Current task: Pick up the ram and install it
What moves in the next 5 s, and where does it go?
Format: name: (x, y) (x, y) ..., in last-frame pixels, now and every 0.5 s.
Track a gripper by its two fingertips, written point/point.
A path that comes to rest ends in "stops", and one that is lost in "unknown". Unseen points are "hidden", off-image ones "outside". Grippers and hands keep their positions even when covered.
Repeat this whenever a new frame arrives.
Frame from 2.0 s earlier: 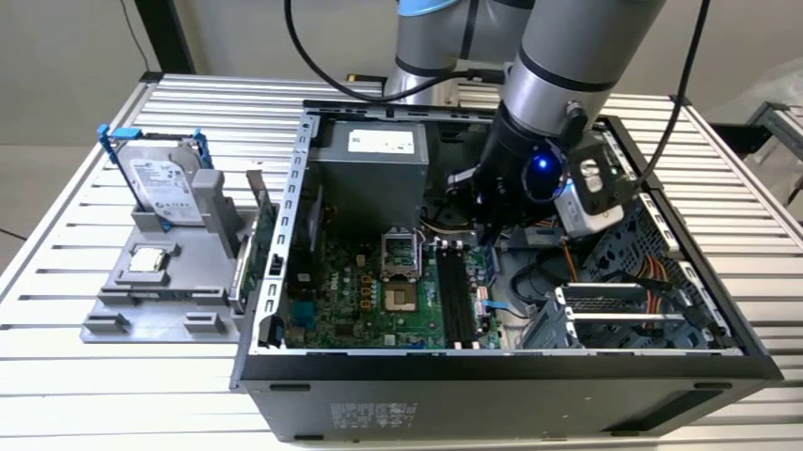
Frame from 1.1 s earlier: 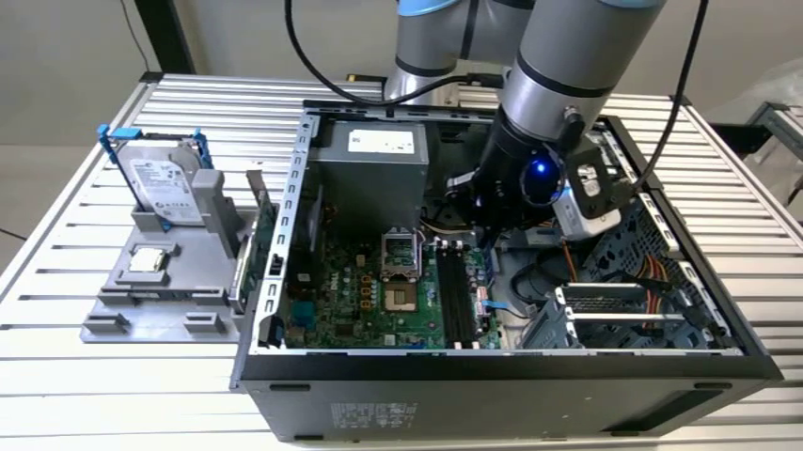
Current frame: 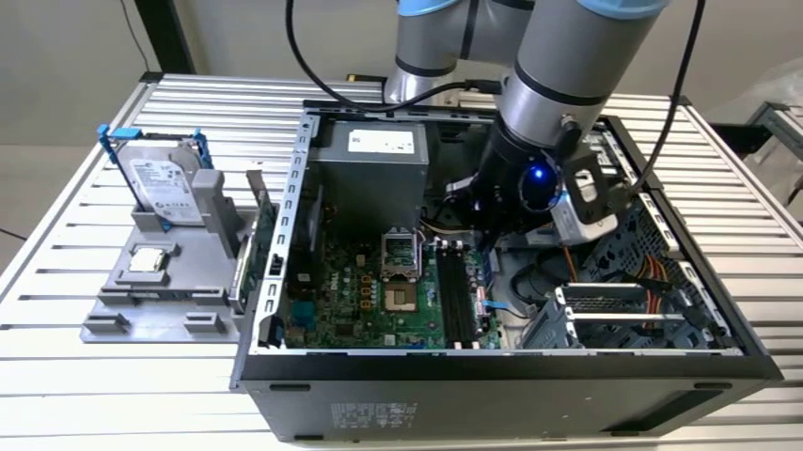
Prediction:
RAM stick: (486, 261) (485, 263) (484, 266) (483, 268) (482, 271) (482, 274) (482, 276) (482, 278) (482, 281) stops
gripper: (483, 246)/(483, 246) (482, 248)/(482, 248) (481, 251)/(481, 251) (480, 254)/(480, 254) (480, 257)/(480, 257) (480, 259)/(480, 259) (480, 262)/(480, 262) (480, 265)/(480, 265) (480, 269)/(480, 269) stops

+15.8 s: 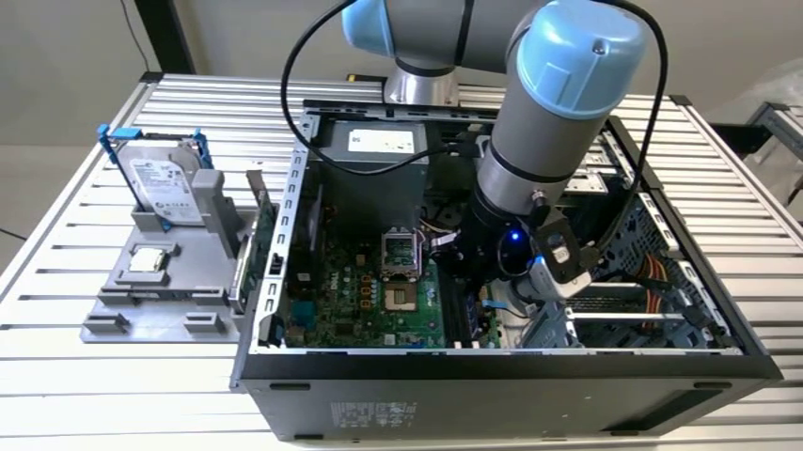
gripper: (505, 286)/(437, 284) (505, 286)/(437, 283) (507, 282)/(438, 279) (510, 276)/(440, 273) (512, 272)/(441, 269) (512, 271)/(441, 268) (474, 276)/(474, 276) stops

